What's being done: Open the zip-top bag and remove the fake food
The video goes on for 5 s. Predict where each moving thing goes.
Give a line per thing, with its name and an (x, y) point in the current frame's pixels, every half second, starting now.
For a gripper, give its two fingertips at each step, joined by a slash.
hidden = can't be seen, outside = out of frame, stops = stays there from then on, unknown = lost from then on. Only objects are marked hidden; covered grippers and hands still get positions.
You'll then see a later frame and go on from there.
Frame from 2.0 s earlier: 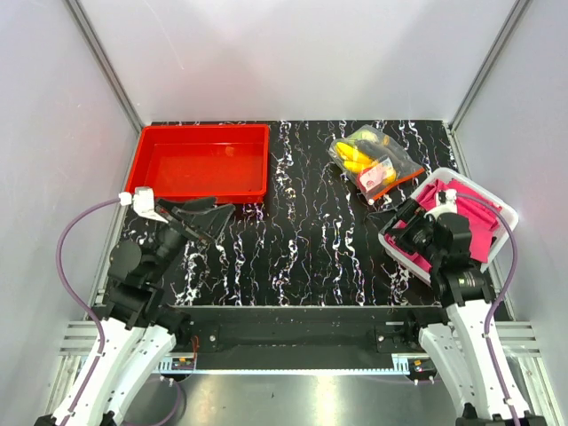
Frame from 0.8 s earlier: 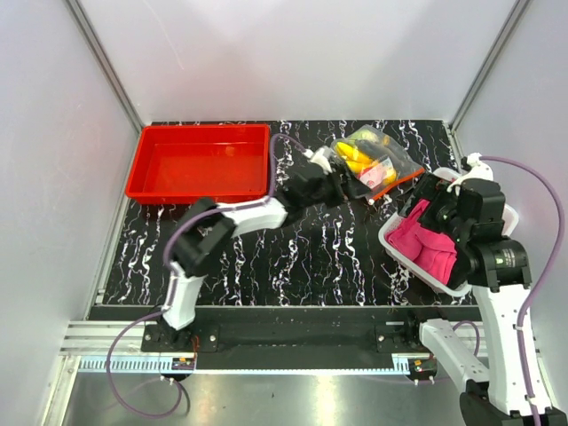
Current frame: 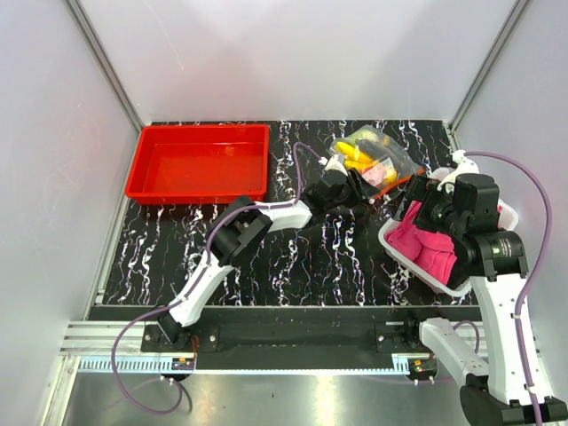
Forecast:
clear zip-top bag with orange zipper: (375, 162) (364, 163) (340, 172) (331, 178) (327, 183) (323, 187) (319, 191) stops
grey toy fish: (383, 156) (375, 157) (350, 165) hidden hidden hidden hidden hidden hidden hidden hidden
yellow toy lemon: (387, 176) (378, 180) (345, 196) (340, 199) (337, 202) (335, 204) stops
red toy apple: (368, 178) (357, 177) (334, 170) (330, 172) (323, 178) (316, 184) (317, 190) (319, 193) stops
yellow toy bananas: (354, 157) (348, 155) (325, 156) (314, 162) hidden hidden hidden hidden hidden hidden hidden
pale green toy cabbage: (366, 140) (367, 141) hidden hidden hidden (296, 177) (298, 178) (300, 180) (302, 182) stops
robot's left gripper: (368, 195)/(377, 190) (352, 190)/(352, 190) (326, 179)/(326, 179) (324, 174)/(324, 174) (322, 186)/(322, 186) (324, 198)/(324, 198) (332, 205)/(332, 205) stops
robot's right gripper: (389, 204)/(420, 212) (377, 200)/(405, 209) (349, 190)/(373, 201) (341, 188)/(358, 207) (330, 192)/(344, 211) (326, 181)/(344, 196) (345, 186)/(364, 204) (334, 214)/(339, 225) (331, 208)/(333, 217) (329, 209)/(330, 216) (329, 211)/(329, 211)

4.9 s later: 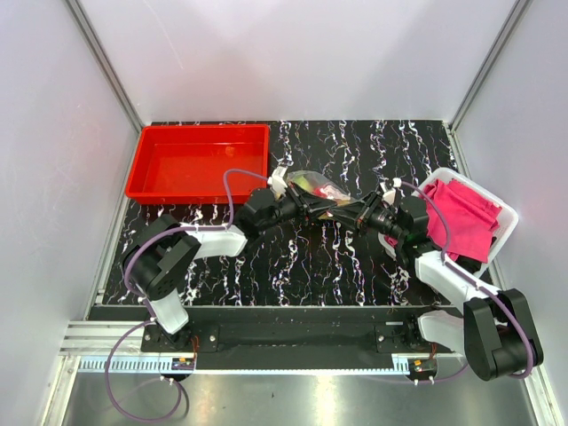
clear zip-top bag with orange zipper: (318, 194) (319, 196) (321, 199) (323, 199) (325, 201) (324, 203) (324, 204) (320, 206) stops
yellow toy lemon: (338, 206) (340, 209) (341, 212) (342, 209) (344, 205) (342, 205) (339, 210) (334, 222) (332, 226) stops
red toy apple: (322, 194) (322, 198) (323, 202) (324, 204) (322, 206) (318, 210) stops
yellow toy bananas: hidden hidden (304, 200) (307, 207) (310, 214) (309, 218) (306, 214) (304, 207) stops
robot's left gripper: (336, 203)/(336, 203) (333, 207)/(333, 207) (332, 214)/(332, 214) (324, 208)/(324, 208) (313, 205)/(313, 205) (308, 210)/(308, 210) (306, 210)/(306, 210) (313, 199)/(313, 199) stops
robot's right gripper: (329, 210)/(330, 211) (330, 215)/(330, 215) (341, 216)/(341, 216) (350, 209)/(350, 209) (366, 196)/(366, 196) (375, 189)/(375, 189) (376, 186)/(378, 189) (371, 183)/(389, 194) (354, 209)/(372, 211) (344, 226)/(359, 225) (341, 226)/(359, 224)

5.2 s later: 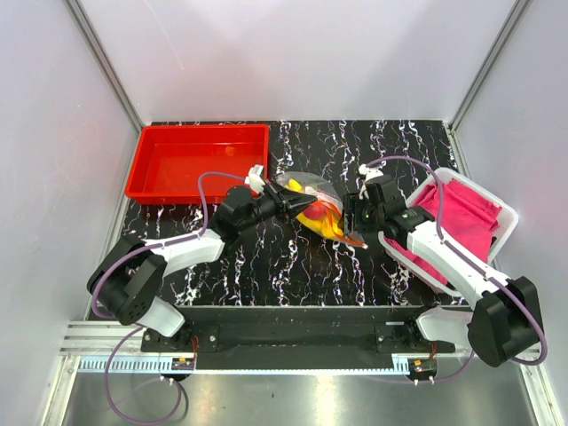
clear zip-top bag with orange zipper: (319, 208) (317, 205) (319, 210) (323, 224) (325, 233) (328, 234) (329, 234) (330, 233) (334, 233) stops
yellow toy lemon: (331, 228) (327, 228) (326, 233) (326, 246) (329, 255) (324, 256) (319, 254) (317, 252) (318, 249) (321, 249) (320, 254)
red toy apple: (314, 209) (313, 206) (313, 210) (313, 223) hidden hidden hidden hidden hidden hidden hidden
yellow toy bananas: (304, 205) (302, 199) (303, 204) (303, 220) hidden hidden hidden (345, 241) (347, 243) stops
robot's left gripper: (315, 197)/(315, 197) (315, 196)/(315, 196) (321, 186)/(322, 182) (286, 184)/(301, 177) (314, 223)/(322, 227) (317, 232)/(326, 235) (302, 229)/(324, 238) (295, 225)/(315, 238) (298, 219)/(319, 236) (305, 226)/(317, 237) (317, 239)/(321, 242)
robot's right gripper: (340, 224)/(358, 223) (335, 218)/(343, 217) (343, 218)/(343, 218) (340, 213)/(340, 213) (333, 214)/(333, 214) (332, 214)/(332, 214) (332, 214)/(332, 214) (332, 214)/(332, 214) (334, 216)/(334, 216) (336, 218)/(336, 218) (333, 221)/(333, 221)

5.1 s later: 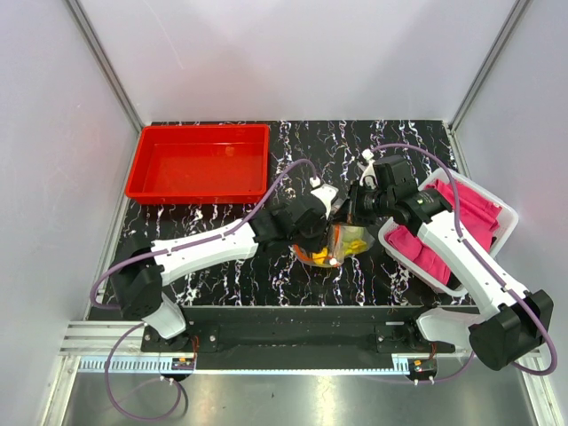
clear zip-top bag with orange zipper: (334, 237) (336, 237) (339, 236) (340, 235) (339, 233) (340, 229) (341, 230) (340, 230) (338, 227) stops
grey toy fish: hidden hidden hidden hidden hidden (330, 225) (330, 225) (330, 227) (331, 230) (317, 244) (272, 220)
yellow toy lemon: (319, 255) (322, 259) (331, 260) (337, 259) (342, 257) (332, 255) (327, 254) (332, 253) (340, 250) (338, 247) (335, 243)
yellow toy bananas: (348, 246) (349, 246) (352, 241) (350, 236) (342, 230) (340, 229) (346, 239) (346, 240) (342, 226) stops
pale green toy cabbage: (352, 235) (352, 236) (353, 234) (353, 233) (352, 233) (354, 234) (355, 236) (356, 236) (358, 235) (354, 224) (352, 218)
robot's left gripper: (320, 239)/(326, 243) (321, 254)/(332, 256) (335, 254)/(343, 254) (342, 255)/(351, 252) (343, 250)/(352, 247) (332, 246)/(339, 242) (330, 238)/(335, 235) (334, 231)/(335, 231) (336, 228)/(336, 228) (320, 248)/(320, 248) (255, 230)/(255, 230)
robot's right gripper: (332, 221)/(332, 221) (332, 221)/(332, 221) (332, 221)/(332, 221) (332, 222)/(332, 222) (332, 222)/(332, 222) (334, 222)/(334, 222) (334, 222)/(334, 222) (336, 226)/(336, 226) (345, 232)/(345, 232) (347, 211)/(347, 211) (347, 209)/(347, 209)

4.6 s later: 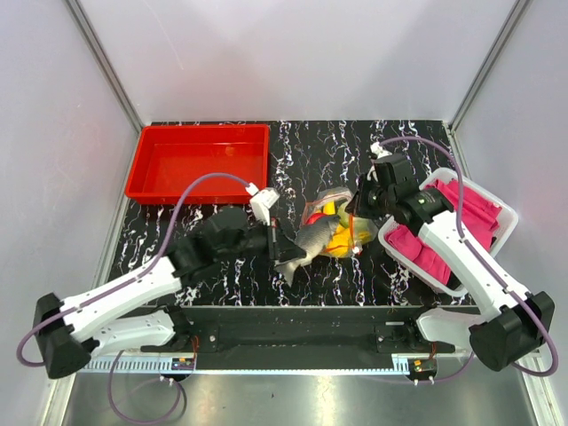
clear zip-top bag with orange zipper: (339, 224) (337, 223) (335, 223) (334, 223) (333, 223) (331, 226) (331, 228) stops
grey toy fish: (308, 246) (256, 209) (215, 173) (222, 158) (231, 157) stops
yellow toy lemon: (337, 244) (334, 243) (332, 242) (331, 242) (329, 243) (324, 245) (319, 246) (316, 244) (315, 247) (310, 245) (304, 239)
yellow toy bananas: (338, 226) (338, 225) (337, 225) (337, 225) (335, 225) (334, 229) (334, 234) (334, 241) (333, 242) (330, 237) (327, 235)
pale green toy cabbage: (351, 217) (352, 218) (352, 219) (352, 219) (350, 221) (347, 223) (346, 226) (347, 229) stops
robot's left gripper: (305, 252)/(305, 252) (234, 202)/(234, 202) (217, 172)/(217, 172) (213, 168)/(221, 152) (217, 175)/(236, 160) (309, 225)/(317, 227) (326, 226)/(332, 227) (325, 227)/(341, 232) (327, 230)/(335, 233) (324, 230)/(324, 230) (321, 216)/(321, 216)
robot's right gripper: (348, 209)/(348, 209) (344, 207)/(344, 207) (337, 203)/(337, 203) (336, 203)/(336, 203) (330, 205)/(330, 205) (327, 206)/(327, 206) (325, 206)/(325, 206) (328, 212)/(328, 212) (330, 215)/(330, 215) (331, 216)/(331, 216) (335, 217)/(335, 217)

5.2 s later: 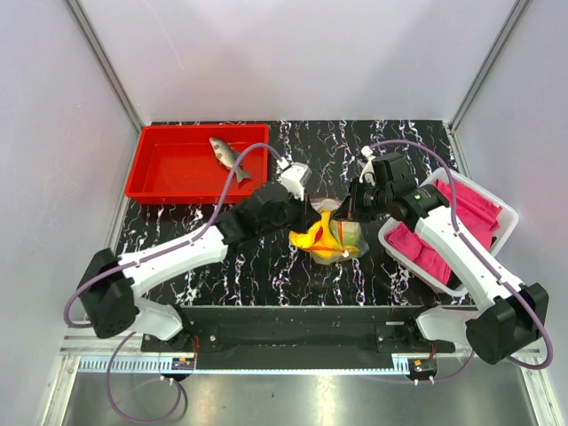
yellow toy lemon: (303, 237) (255, 193) (240, 166) (248, 172) (252, 174) stops
red toy apple: hidden (309, 229) (309, 229) (307, 230) (307, 230) (309, 231) hidden hidden hidden hidden (324, 230)
yellow toy bananas: (327, 235) (327, 235) (328, 235) (327, 235) (327, 235) (327, 237) (331, 240) (331, 241) (332, 242) (321, 253) (320, 257)
pale green toy cabbage: (345, 231) (345, 230) (345, 230) (345, 230) (345, 231) (346, 231) (349, 231) (350, 231) (350, 232) (338, 239) (341, 242)
robot's left gripper: (320, 216)/(320, 216) (271, 172)/(271, 172) (242, 147)/(242, 147) (236, 151)/(252, 146) (260, 166)/(272, 165) (303, 228)/(316, 233) (298, 220)/(323, 230) (294, 222)/(319, 231) (299, 224)/(315, 230) (293, 229)/(310, 236) (312, 223)/(329, 232)

